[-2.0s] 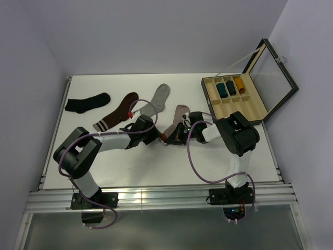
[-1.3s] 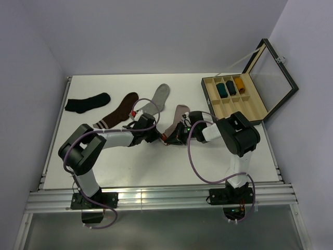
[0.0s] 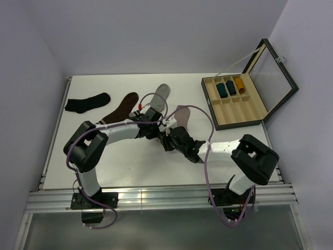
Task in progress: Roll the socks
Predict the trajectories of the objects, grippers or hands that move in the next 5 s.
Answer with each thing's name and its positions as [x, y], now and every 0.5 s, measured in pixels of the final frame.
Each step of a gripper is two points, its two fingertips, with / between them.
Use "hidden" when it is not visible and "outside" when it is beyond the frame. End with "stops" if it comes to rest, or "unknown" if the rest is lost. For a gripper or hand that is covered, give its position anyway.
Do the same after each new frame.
robot's left gripper: [158, 136]/[159, 135] [158, 136]/[159, 135] [155, 133]/[156, 133] [151, 132]/[152, 131] [152, 132]/[153, 132] [152, 133]/[153, 133] [152, 133]/[153, 133] [152, 133]/[153, 133] [147, 136]/[154, 133] [145, 136]/[153, 131] [150, 140]/[158, 135]
robot's right gripper: [161, 141]/[167, 138] [160, 144]/[164, 141] [157, 142]/[161, 139] [157, 143]/[162, 139] [158, 141]/[164, 138] [154, 138]/[159, 134] [154, 141]/[158, 139] [155, 141]/[158, 139] [156, 142]/[156, 142] [162, 143]/[162, 143] [163, 143]/[163, 143]

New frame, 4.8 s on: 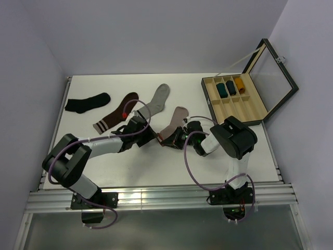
robot's left gripper: [149, 140]/[157, 135] [155, 136]/[159, 134] [157, 135]/[159, 135] [156, 136]/[157, 135] [156, 136]/[157, 136] [156, 136]/[157, 136] [152, 137]/[155, 135] [148, 139]/[159, 133] [153, 138]/[161, 134] [154, 139]/[160, 136] [159, 137]/[161, 136]

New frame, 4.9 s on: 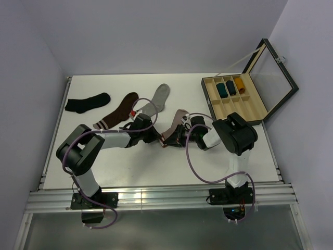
robot's left gripper: [159, 137]/[160, 136] [160, 137]/[162, 136] [158, 138]/[160, 138] [157, 138]/[159, 138] [156, 137]/[157, 137] [155, 137]/[156, 136] [154, 137]/[156, 136] [154, 137]/[156, 136] [154, 137]/[155, 136] [153, 137]/[155, 136] [146, 142]/[157, 135]
robot's right gripper: [164, 142]/[165, 143] [165, 138]/[169, 138] [160, 143]/[165, 141] [160, 146]/[165, 143] [157, 142]/[163, 139] [156, 144]/[160, 142] [156, 142]/[161, 139] [157, 144]/[162, 142] [156, 145]/[160, 142] [157, 143]/[158, 143] [161, 142]/[162, 142]

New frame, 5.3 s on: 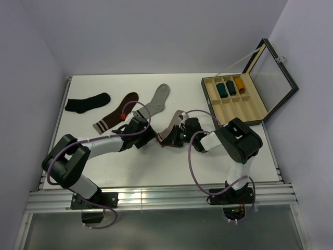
robot's left gripper: [147, 142]/[157, 134] [152, 140]/[160, 134] [155, 139]/[160, 136] [159, 138]/[159, 138] [156, 139]/[156, 139] [156, 139]/[156, 139] [156, 139]/[156, 139] [153, 141]/[157, 138] [147, 145]/[158, 137] [151, 143]/[159, 138] [156, 141]/[158, 140]

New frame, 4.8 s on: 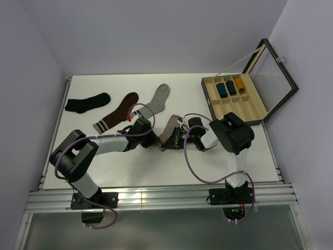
robot's left gripper: [155, 142]/[159, 139] [157, 140]/[158, 140] [157, 140]/[158, 140] [157, 140]/[158, 140] [157, 140]/[158, 140] [157, 140]/[158, 140] [157, 140]/[158, 140] [157, 140]/[158, 139] [148, 145]/[160, 137] [150, 144]/[160, 138] [155, 143]/[159, 140]
robot's right gripper: [162, 147]/[162, 147] [163, 140]/[167, 141] [159, 146]/[165, 143] [160, 149]/[165, 146] [158, 146]/[164, 143] [157, 148]/[163, 145] [160, 148]/[165, 145] [161, 147]/[161, 147] stops

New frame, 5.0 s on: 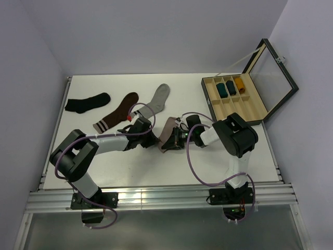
robot's left gripper: [155, 142]/[158, 140] [157, 141]/[158, 140] [157, 141]/[158, 141] [157, 141]/[158, 141] [154, 142]/[159, 139] [146, 141]/[157, 134] [147, 145]/[156, 139] [150, 145]/[155, 141] [154, 143]/[156, 142] stops
robot's right gripper: [163, 148]/[163, 148] [164, 141]/[169, 140] [160, 147]/[165, 143] [159, 150]/[164, 146] [160, 148]/[160, 148] [160, 149]/[160, 149] [160, 148]/[160, 148] [161, 148]/[161, 148] [161, 146]/[166, 147] [159, 147]/[166, 143] [158, 152]/[164, 147]

